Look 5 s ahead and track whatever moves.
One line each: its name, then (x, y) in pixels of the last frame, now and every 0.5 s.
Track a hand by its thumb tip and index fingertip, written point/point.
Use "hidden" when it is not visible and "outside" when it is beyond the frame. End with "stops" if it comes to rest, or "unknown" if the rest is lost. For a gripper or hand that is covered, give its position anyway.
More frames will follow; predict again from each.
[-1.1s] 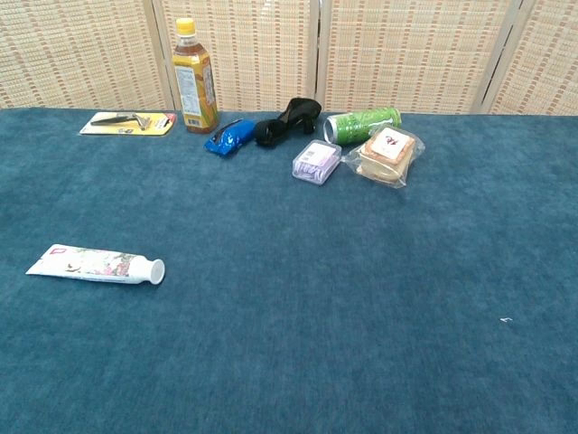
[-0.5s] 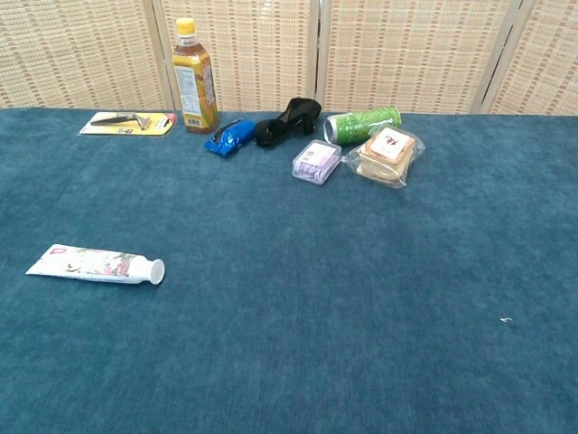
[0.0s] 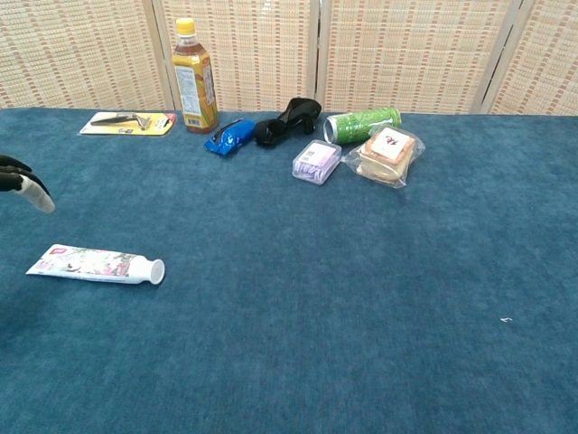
white floral toothpaste tube: (98, 265) (98, 265) (98, 265) (97, 265) (92, 257) (84, 231) (78, 193) (118, 167) (159, 152) (190, 149) (204, 148)
left hand: (0, 267)/(51, 210) (69, 284)/(107, 243) (98, 283)/(127, 249) (100, 280)/(123, 251) (95, 270)/(113, 244) (87, 242)/(103, 215) (82, 203)/(96, 175) (126, 178)/(141, 146) (164, 163)/(180, 127) (194, 161)/(209, 124) (207, 159)/(221, 122)
right hand: outside outside outside outside outside outside outside (505, 177)/(415, 57) (368, 181)/(288, 85) (340, 187)/(266, 101) (326, 194)/(254, 113)

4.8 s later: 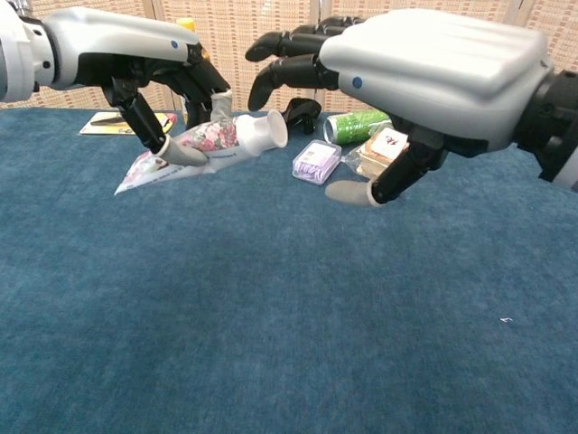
white floral toothpaste tube: (204, 148) (203, 146) (188, 139) (177, 131) (171, 124) (162, 119) (155, 118) (152, 121) (128, 138) (106, 175) (126, 218)
left hand: (206, 160)/(220, 123) (209, 157)/(221, 121) (200, 149)/(212, 115) (197, 142)/(207, 111) (194, 135)/(205, 106) (189, 132)/(200, 101) (189, 133)/(200, 102) (190, 137)/(202, 103) (161, 153)/(172, 122) (130, 186)/(139, 161) (107, 200)/(133, 176)
right hand: (327, 191)/(253, 108) (324, 198)/(255, 122) (332, 199)/(266, 129) (336, 202)/(272, 134) (338, 203)/(275, 136) (341, 203)/(281, 138) (338, 203)/(288, 148) (334, 205)/(282, 149) (378, 172)/(319, 102) (475, 137)/(415, 60) (557, 120)/(513, 39)

